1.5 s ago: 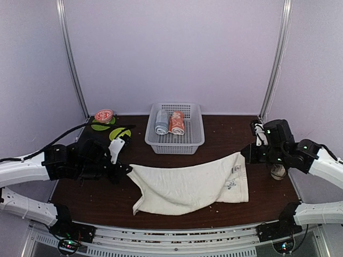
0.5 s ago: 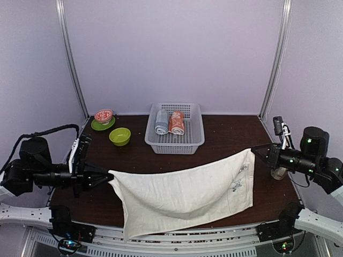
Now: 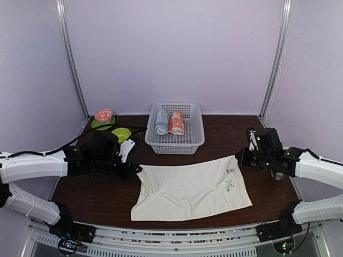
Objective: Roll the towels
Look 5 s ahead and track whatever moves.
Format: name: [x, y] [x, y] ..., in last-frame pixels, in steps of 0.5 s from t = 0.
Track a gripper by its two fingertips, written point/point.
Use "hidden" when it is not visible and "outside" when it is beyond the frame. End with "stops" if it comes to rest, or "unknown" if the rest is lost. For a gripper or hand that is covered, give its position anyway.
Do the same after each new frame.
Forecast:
cream towel: [192, 191] [190, 185] [188, 180] [188, 182] [189, 180] [190, 181] [190, 187] [188, 190] [188, 193] [188, 195] [187, 197]
robot's left gripper: [140, 169]/[141, 169] [133, 156]/[133, 156] [132, 161]/[133, 162] [127, 165]/[127, 165] [133, 164]/[134, 164] [136, 167]/[136, 168] [132, 176]/[132, 177] [132, 182]/[132, 182] [131, 185]/[131, 185] [131, 185]/[131, 186] [129, 183]/[129, 183]
robot's right gripper: [237, 155]/[237, 155] [239, 153]/[240, 153] [238, 151]/[238, 151] [243, 156]/[243, 156] [243, 153]/[244, 153] [242, 157]/[243, 157] [244, 169]/[244, 169] [244, 178]/[245, 178] [243, 187]/[243, 187] [241, 201]/[242, 201] [244, 198]/[245, 198]

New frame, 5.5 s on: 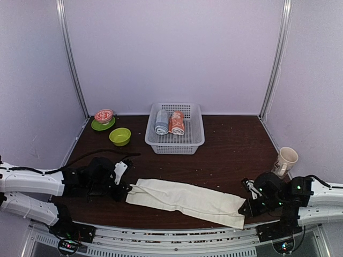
cream towel: [186, 201] [186, 200] [185, 196] [183, 192] [185, 188] [185, 187] [185, 187] [186, 188] [189, 190] stops
robot's left gripper: [129, 187]/[131, 188] [119, 172]/[131, 180] [150, 178]/[156, 182] [155, 184]/[161, 187] [149, 173]/[157, 177] [129, 172]/[139, 174] [123, 177]/[132, 177] [121, 177]/[130, 177] [120, 178]/[129, 178] [119, 185]/[135, 182] [132, 186]/[142, 182]
robot's right gripper: [239, 212]/[240, 212] [229, 198]/[242, 196] [224, 206]/[232, 205] [218, 188]/[227, 187] [217, 167]/[230, 168] [238, 179]/[247, 181] [236, 182]/[241, 184] [239, 181]/[240, 181] [245, 186]/[245, 186] [246, 190]/[246, 190] [246, 190]/[246, 190]

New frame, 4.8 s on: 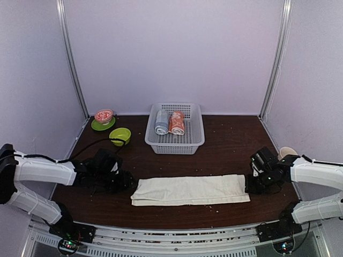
cream towel: [191, 191] [191, 191] [185, 184] [186, 186] stops
robot's left gripper: [127, 188]/[137, 184] [141, 184]/[142, 183] [135, 166]/[138, 166] [130, 172]/[142, 175] [119, 198]/[128, 198] [127, 199]/[136, 199] [134, 201]/[134, 201] [133, 199]/[134, 199] [133, 198]/[133, 198] [127, 198]/[134, 199] [125, 202]/[135, 202]
robot's right gripper: [246, 190]/[246, 190] [246, 189]/[246, 189] [246, 189]/[246, 189] [246, 190]/[246, 190] [246, 189]/[246, 189] [246, 189]/[246, 189] [246, 188]/[246, 188] [244, 183]/[251, 185] [241, 192]/[248, 195] [241, 191]/[242, 192] [241, 191]/[242, 191]

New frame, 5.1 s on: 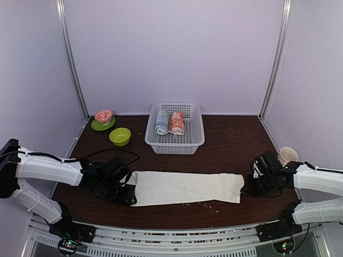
cream towel: [185, 188] [184, 189] [178, 170] [183, 172] [190, 181] [198, 191] [198, 193] [192, 191] [194, 191] [194, 191] [191, 187]
robot's left gripper: [126, 201]/[136, 202] [137, 206]/[137, 206] [123, 161]/[123, 161] [102, 178]/[102, 178] [133, 182]/[138, 181] [129, 172]/[142, 173] [161, 191]/[163, 192] [120, 191]/[125, 192] [118, 174]/[132, 175] [128, 169]/[142, 170] [134, 170]/[143, 171]
robot's right gripper: [241, 191]/[242, 191] [241, 188]/[241, 189] [251, 146]/[251, 146] [270, 157]/[270, 157] [247, 165]/[247, 165] [239, 161]/[240, 162] [239, 160]/[239, 160] [240, 158]/[240, 158] [239, 160]/[239, 160] stops

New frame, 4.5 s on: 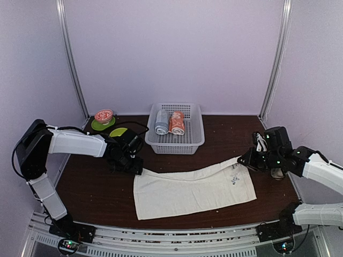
cream towel: [194, 191] [191, 187] [188, 183] [185, 178] [184, 192] [189, 196] [187, 186] [187, 187] [189, 191] [188, 190] [188, 188]
robot's left gripper: [128, 169]/[142, 171] [134, 170]/[142, 171] [136, 161]/[136, 161] [126, 162]/[126, 163] [117, 163]/[117, 164] [136, 161]/[136, 161] [137, 154]/[137, 154] [128, 172]/[128, 172] [138, 185]/[138, 186] [136, 169]/[137, 169] [133, 173]/[133, 173]
robot's right gripper: [238, 160]/[239, 160] [238, 160]/[239, 161] [241, 158]/[242, 158] [253, 155]/[253, 156] [265, 156]/[265, 156] [241, 163]/[241, 164] [240, 156]/[241, 156] [246, 168]/[246, 168] [248, 176]/[249, 176] [245, 169]/[245, 170] [241, 166]/[242, 166]

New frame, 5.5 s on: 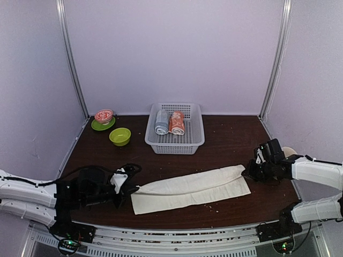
cream towel: [191, 190] [191, 192] [191, 192] [190, 193] [190, 194] [188, 196] [187, 196] [187, 196] [184, 193] [182, 183] [184, 182]
robot's left gripper: [137, 187]/[138, 188] [138, 196]/[138, 196] [136, 194]/[136, 195] [135, 193]/[135, 193] [133, 190]/[133, 190] [132, 192]/[132, 193] [123, 180]/[138, 198] [139, 181]/[150, 185] [149, 195]/[152, 196] [145, 181]/[147, 182] [141, 172]/[147, 174]
robot's right gripper: [242, 174]/[243, 174] [244, 179]/[245, 179] [244, 185]/[244, 185] [245, 187]/[246, 188] [244, 192]/[244, 192] [243, 196]/[243, 196] [240, 184]/[250, 189] [236, 181]/[244, 184] [230, 181]/[237, 184] [227, 172]/[235, 176] [226, 166]/[236, 169]

